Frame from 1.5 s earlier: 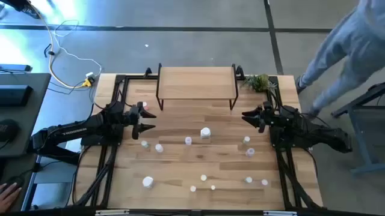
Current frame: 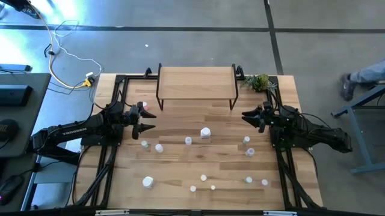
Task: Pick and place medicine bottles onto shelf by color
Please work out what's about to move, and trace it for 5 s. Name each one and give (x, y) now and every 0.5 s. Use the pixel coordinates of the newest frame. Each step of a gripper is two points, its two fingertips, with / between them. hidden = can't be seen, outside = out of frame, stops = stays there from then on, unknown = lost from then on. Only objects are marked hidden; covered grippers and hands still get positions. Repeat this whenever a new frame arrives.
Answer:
robot's right gripper: (241, 117)/(241, 114) (241, 117)/(241, 114) (241, 117)/(241, 114) (241, 117)/(241, 114) (241, 117)/(241, 114) (241, 116)/(241, 113) (241, 119)/(241, 113) (247, 110)/(248, 101) (238, 108)/(241, 100) (222, 117)/(226, 107) (207, 130)/(211, 121)

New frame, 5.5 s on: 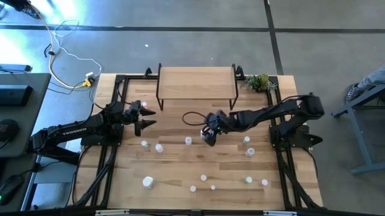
large white medicine bottle with blue label: (205, 133) (205, 133) (205, 133) (208, 109) (212, 85) (215, 77) (219, 74) (221, 73) stops
robot's left gripper: (156, 114)/(157, 122) (156, 114)/(157, 122) (156, 114)/(157, 121) (156, 113)/(157, 121) (156, 113)/(157, 120) (156, 114)/(157, 120) (156, 114)/(157, 120) (156, 114)/(157, 119) (156, 116)/(157, 122) (157, 122)/(153, 131) (160, 131)/(156, 141)
robot's right gripper: (202, 134)/(206, 125) (203, 133)/(207, 126) (203, 132)/(206, 127) (198, 117)/(201, 111) (207, 84)/(211, 79) (219, 70)/(223, 66) (219, 72)/(223, 68) (219, 73)/(224, 67) (220, 66)/(226, 61) (222, 57)/(229, 52) (222, 57)/(229, 52)

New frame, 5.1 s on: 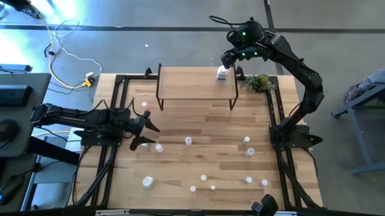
slim white medicine bottle: (159, 148) (159, 148) (159, 148) (159, 148) (159, 147) (164, 143) (170, 107) (171, 84) (172, 78) (172, 74) (172, 74)
robot's left gripper: (160, 133)/(157, 143) (161, 140)/(158, 150) (161, 142)/(158, 152) (162, 143)/(160, 153) (163, 145)/(161, 150) (168, 141)/(167, 147) (174, 102)/(175, 108) (170, 67)/(173, 71) (173, 70)/(177, 73) (172, 69)/(175, 73) (171, 68)/(176, 73)
robot's right gripper: (222, 57)/(229, 52) (222, 57)/(229, 52) (222, 57)/(229, 52) (222, 57)/(229, 52) (222, 57)/(229, 52) (221, 57)/(229, 52) (221, 58)/(228, 53) (220, 55)/(226, 50) (220, 55)/(227, 50) (229, 64)/(236, 59) (235, 86)/(243, 81)

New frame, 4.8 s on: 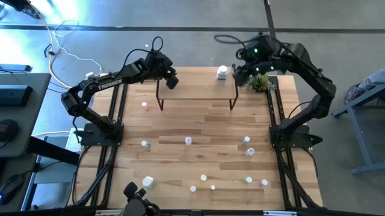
small teal bottle with white cap: (246, 140) (246, 140) (246, 140) (246, 140) hidden hidden hidden (230, 116) (229, 87) (229, 83) hidden
robot's left gripper: (171, 69)/(176, 74) (169, 65)/(174, 71) (170, 75)/(174, 82) (176, 93)/(178, 101) (178, 98)/(179, 106) (178, 98)/(180, 106) (178, 98)/(180, 106) (175, 95)/(178, 103) (170, 99)/(173, 106) stops
robot's right gripper: (233, 76)/(240, 70) (237, 103)/(245, 99) (240, 126)/(249, 124) (243, 138)/(252, 136) (242, 139)/(251, 138) (244, 139)/(249, 138) (241, 140)/(245, 139) (229, 116)/(233, 115) (230, 80)/(233, 78) (226, 89)/(228, 86) (225, 89)/(227, 86)

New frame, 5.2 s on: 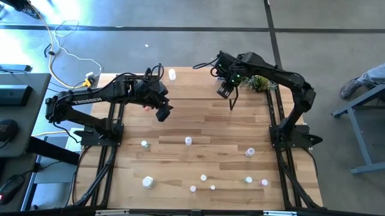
robot's left gripper: (169, 101)/(173, 108) (166, 106)/(169, 113) (157, 117)/(159, 124) (147, 140)/(150, 147) (135, 157)/(139, 164) (141, 172)/(139, 181) (147, 175)/(144, 186) (150, 177)/(147, 188) (150, 178)/(147, 187) (152, 175)/(151, 183) (167, 148)/(169, 155)
robot's right gripper: (225, 89)/(228, 86) (225, 90)/(229, 85) (222, 85)/(227, 80) (220, 74)/(224, 68) (223, 68)/(227, 63) (226, 75)/(231, 70) (224, 79)/(229, 74) stops

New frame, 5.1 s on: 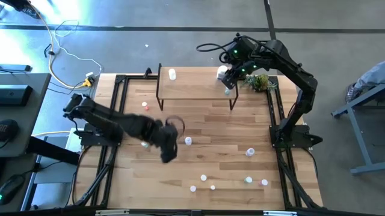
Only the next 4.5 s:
large square white medicine bottle: hidden hidden hidden (170, 77) (167, 82) (170, 85) stops
robot's left gripper: (170, 140)/(173, 146) (171, 104)/(177, 107) (167, 87)/(173, 89) (164, 80)/(170, 81) (160, 79)/(166, 79) (164, 83)/(171, 84) (164, 84)/(172, 85) (165, 82)/(173, 83) (166, 77)/(174, 79) (168, 72)/(174, 78)
robot's right gripper: (225, 77)/(230, 72) (226, 76)/(231, 70) (228, 72)/(233, 66) (232, 64)/(238, 59) (234, 60)/(240, 55) (234, 60)/(240, 55) (234, 60)/(240, 55) (234, 61)/(240, 55) (230, 65)/(235, 61) (222, 81)/(227, 76)

